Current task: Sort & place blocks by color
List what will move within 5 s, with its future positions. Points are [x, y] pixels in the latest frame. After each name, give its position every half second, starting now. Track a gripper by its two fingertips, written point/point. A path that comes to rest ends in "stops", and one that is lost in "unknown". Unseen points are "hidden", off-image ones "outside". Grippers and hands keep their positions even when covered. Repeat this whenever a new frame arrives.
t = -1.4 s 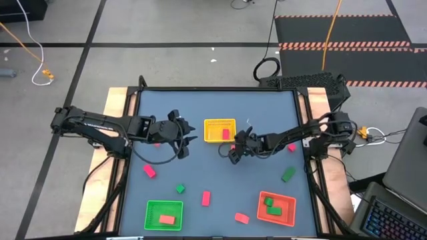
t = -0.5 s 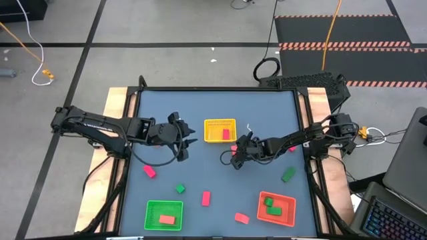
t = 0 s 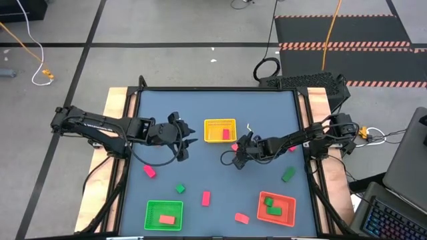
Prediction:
salmon red rectangular block: [236, 147] [232, 151] [229, 154] [225, 158] [225, 156] [225, 155] [223, 156] [223, 156] [222, 155] [197, 172] [172, 202]
robot's left gripper: [196, 132]/[197, 139] [201, 139]/[202, 147] [211, 142]/[211, 154] [221, 139]/[221, 159] [220, 151]/[219, 169] [220, 147]/[219, 166] [225, 149]/[225, 167] [227, 151]/[227, 163] [226, 153]/[226, 160] [202, 165]/[202, 172] [175, 202]/[175, 209]
robot's right gripper: [240, 157]/[245, 152] [238, 167]/[239, 162] [231, 162]/[231, 155] [227, 161]/[227, 154] [227, 157]/[227, 150] [226, 159]/[227, 152] [225, 159]/[225, 153] [225, 159]/[225, 153] [225, 161]/[225, 151] [228, 160]/[229, 146] [232, 157]/[233, 144]

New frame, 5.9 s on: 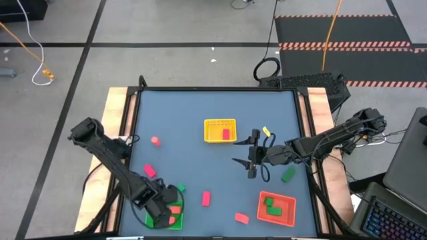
salmon red cylinder: [155, 141] hidden hidden hidden [155, 141] [155, 141] hidden hidden hidden hidden [177, 186]
robot's left gripper: [166, 198]/[169, 216] [153, 144]/[163, 153] [146, 135]/[157, 144] [147, 137]/[159, 145] [152, 137]/[161, 144] [152, 138]/[160, 144] [153, 140]/[161, 145] [153, 139]/[160, 145] [155, 141]/[159, 144] [170, 148]/[173, 151] [176, 185]/[178, 190]

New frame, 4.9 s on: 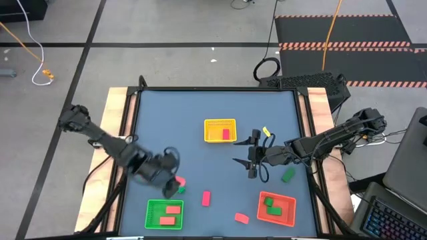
salmon red cylinder: [178, 180] [171, 199] [165, 209] [173, 207] [170, 207] [167, 208] [163, 209] [161, 209] stops
robot's left gripper: [178, 178]/[180, 183] [172, 201]/[174, 207] [169, 206]/[170, 214] [171, 199]/[174, 215] [178, 197]/[181, 210] [178, 198]/[179, 206] [170, 196]/[172, 202] [158, 195]/[159, 201] [181, 185]/[182, 191] [218, 164]/[218, 170] [229, 158]/[229, 164]
robot's right gripper: [232, 158]/[234, 144] [232, 158]/[234, 144] [232, 158]/[234, 144] [232, 158]/[234, 144] [232, 158]/[234, 144] [232, 158]/[234, 144] [232, 158]/[234, 144] [232, 158]/[234, 144] [232, 157]/[234, 144] [254, 151]/[259, 140] [267, 143]/[274, 135]

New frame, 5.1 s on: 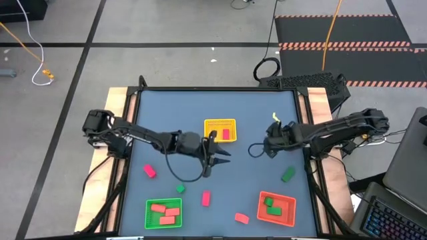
pink cube: hidden [292, 147] hidden hidden hidden hidden hidden hidden [238, 140] [230, 135] [223, 133]
robot's left gripper: [230, 155]/[230, 161] [230, 154]/[230, 160] [230, 159]/[228, 165] [230, 159]/[229, 165] [230, 159]/[228, 165] [229, 159]/[228, 165] [229, 159]/[228, 165] [229, 159]/[228, 165] [227, 154]/[225, 160] [225, 153]/[224, 159] [222, 150]/[222, 156]
robot's right gripper: [271, 142]/[279, 134] [284, 148]/[292, 140] [288, 154]/[296, 147] [285, 152]/[293, 146] [275, 155]/[283, 147] [281, 153]/[289, 145] [280, 153]/[284, 148] [257, 154]/[260, 150] [235, 142]/[237, 138] [225, 141]/[227, 136] [220, 136]/[222, 129]

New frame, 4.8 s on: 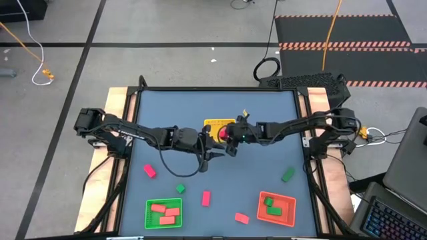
pink cube: [223, 134] [219, 133] [213, 135] [213, 135] [213, 135] [213, 135] [213, 135] [213, 135] [213, 135] hidden hidden
pink rectangular block: [149, 171] [149, 171] [149, 171] [149, 171] hidden hidden hidden hidden [203, 133] [214, 129] [224, 127]
robot's left gripper: [225, 150]/[224, 155] [207, 145]/[208, 150] [172, 152]/[174, 156] [151, 164]/[153, 171] [147, 159]/[143, 175] [150, 163]/[144, 176] [150, 166]/[146, 175] [156, 166]/[155, 171] [192, 143]/[193, 149] [208, 129]/[209, 134] [218, 126]/[219, 131]
robot's right gripper: [221, 138]/[223, 133] [219, 137]/[223, 126] [220, 135]/[224, 123] [224, 135]/[227, 123] [225, 136]/[229, 124] [225, 136]/[229, 124] [225, 136]/[229, 124] [225, 136]/[229, 124] [229, 132]/[232, 120] stops

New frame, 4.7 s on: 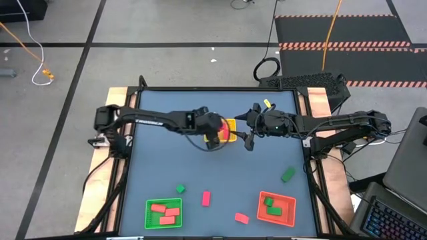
robot's left gripper: [216, 125]/[218, 130] [218, 123]/[221, 133] [206, 127]/[209, 142] [218, 153]/[220, 166] [215, 154]/[218, 167] [206, 151]/[209, 162] [205, 156]/[207, 168] stops
robot's right gripper: [231, 132]/[234, 119] [233, 133]/[236, 120] [235, 134]/[238, 121] [242, 136]/[245, 123] [244, 150]/[245, 138] [256, 160]/[258, 147] [285, 174]/[284, 161] [291, 178]/[289, 165] [292, 176]/[290, 163] [289, 178]/[289, 166] [289, 176]/[289, 173]

